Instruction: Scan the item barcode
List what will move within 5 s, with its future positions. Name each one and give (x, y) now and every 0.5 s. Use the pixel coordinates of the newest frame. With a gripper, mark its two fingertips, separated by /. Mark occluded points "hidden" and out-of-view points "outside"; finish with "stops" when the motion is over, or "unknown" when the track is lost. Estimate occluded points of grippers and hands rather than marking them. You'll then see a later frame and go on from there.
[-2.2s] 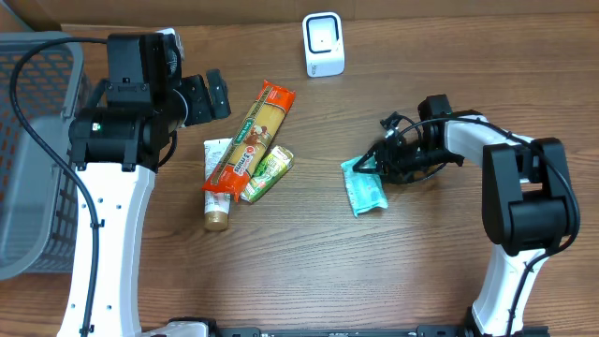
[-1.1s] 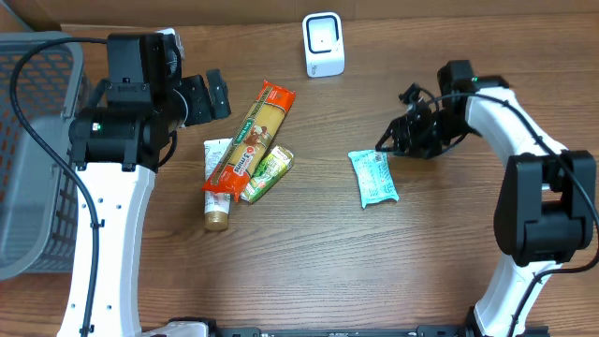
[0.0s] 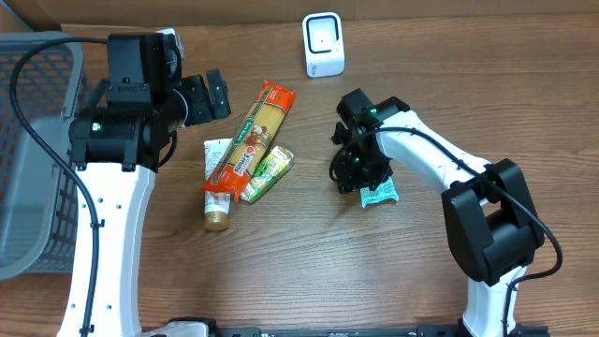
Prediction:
teal packet: (373, 178) (373, 178) (374, 180) (392, 157) (416, 132) (426, 130) (420, 133) (405, 145) (393, 157) (388, 158) (381, 159)
right gripper: (343, 190)/(376, 186) (370, 181)/(395, 182) (378, 185)/(400, 188) (392, 172)/(407, 174) (412, 148)/(426, 150) (417, 129)/(438, 137) (412, 115)/(431, 129) (396, 120)/(411, 131) (395, 124)/(403, 129) (413, 135)/(422, 140) (393, 150)/(399, 156)

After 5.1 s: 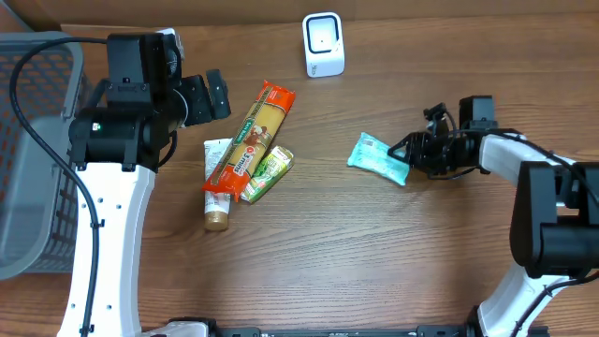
teal packet: (379, 159) (378, 154) (389, 128) (402, 95) hidden (366, 6) (351, 14) (343, 16) (334, 27) (319, 71) (304, 116)
right gripper: (388, 153)/(395, 159) (393, 154)/(398, 158) (407, 131)/(412, 135) (407, 71)/(412, 75) (373, 8)/(379, 10) (361, 7)/(367, 9) (352, 13)/(356, 16) (342, 13)/(347, 15) (334, 23)/(338, 25) (327, 62)/(332, 66) (320, 102)/(325, 108)

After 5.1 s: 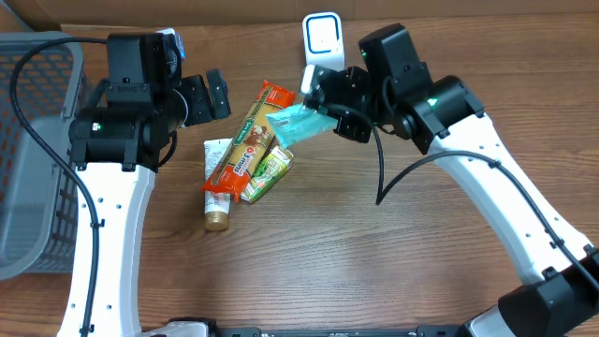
teal packet: (301, 124) (367, 110) (457, 141) (476, 152) stops
green snack packet: (267, 174) (267, 174) (267, 174) (267, 174) (267, 174) (267, 174) (266, 176) (294, 186) (314, 186) stops
orange spaghetti pack: (250, 139) (250, 139) (250, 139) (250, 139) (250, 139) (250, 139) (250, 139) (258, 144) stops
right gripper: (318, 110)/(324, 116) (387, 106)/(390, 112) (469, 136)/(471, 145) (487, 118)/(500, 151) (424, 104)/(442, 136) (314, 146)/(329, 163) (267, 171)/(283, 179) (296, 172)/(309, 179) (341, 165)/(354, 166) (316, 174)/(338, 172) (305, 189)/(329, 187)

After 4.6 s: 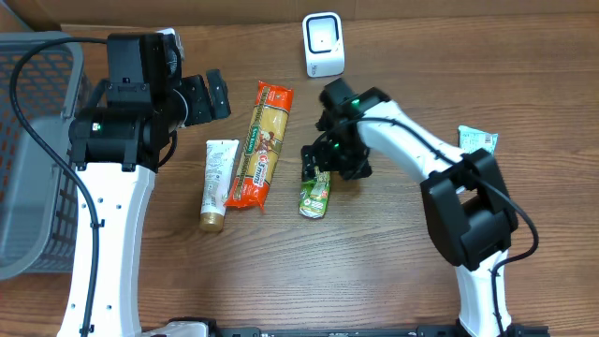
green snack packet: (316, 185) (316, 185) (316, 185) (321, 175) (323, 168) (322, 167) (322, 166) (339, 166) (358, 166) (347, 168) (339, 168)
right gripper: (307, 177)/(331, 174) (304, 191)/(329, 190) (303, 203)/(327, 203) (311, 182)/(328, 188) (315, 168)/(329, 179) (310, 171)/(327, 183) (308, 176)/(328, 185) (328, 181)/(349, 180) (345, 191)/(363, 184) (322, 210)/(339, 202) (315, 208)/(331, 202)

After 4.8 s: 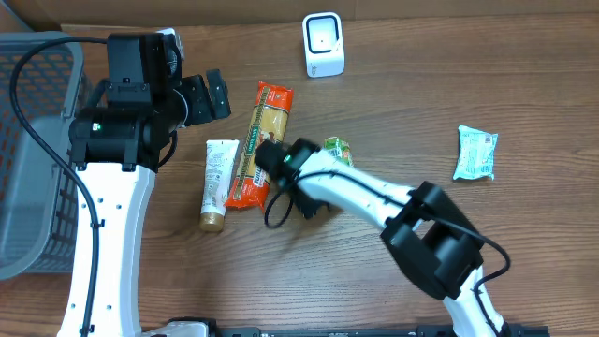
green snack packet: (339, 168) (339, 168) (339, 168) (338, 170) (339, 152) (344, 117) (349, 105) (356, 2) (348, 3) (347, 7) (345, 11)
right gripper: (309, 215)/(326, 207) (324, 197)/(340, 194) (334, 185)/(347, 187) (339, 183)/(347, 187) (343, 165)/(349, 169) (347, 133)/(352, 138) (353, 123)/(358, 128) (356, 19)/(361, 22) (348, 6)/(354, 7) (346, 11)/(352, 13) (344, 16)/(351, 18)

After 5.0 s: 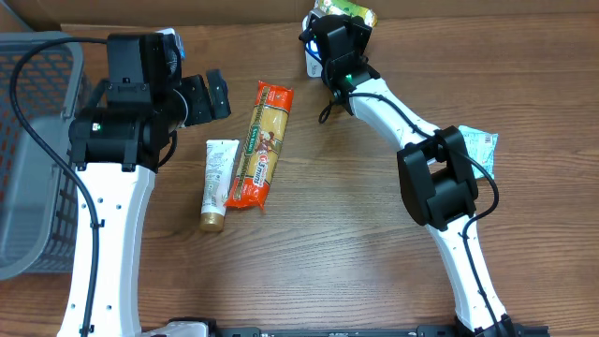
green snack packet: (345, 11) (337, 13) (330, 40) (316, 77) (369, 121) (434, 132) (486, 141) stops
orange spaghetti pack: (261, 146) (261, 146) (261, 146) (261, 146) (261, 146) (261, 146) (261, 146) (261, 146) (261, 146) (275, 152) (292, 160)
right gripper: (344, 16)/(351, 18) (335, 19)/(342, 20) (330, 42)/(337, 45) (318, 79)/(325, 83) (365, 125)/(374, 130) (427, 135)/(438, 138) (475, 143)/(490, 144) (376, 95)/(402, 117) (270, 120)/(299, 136) (266, 141)/(293, 151) (287, 156)/(310, 162)

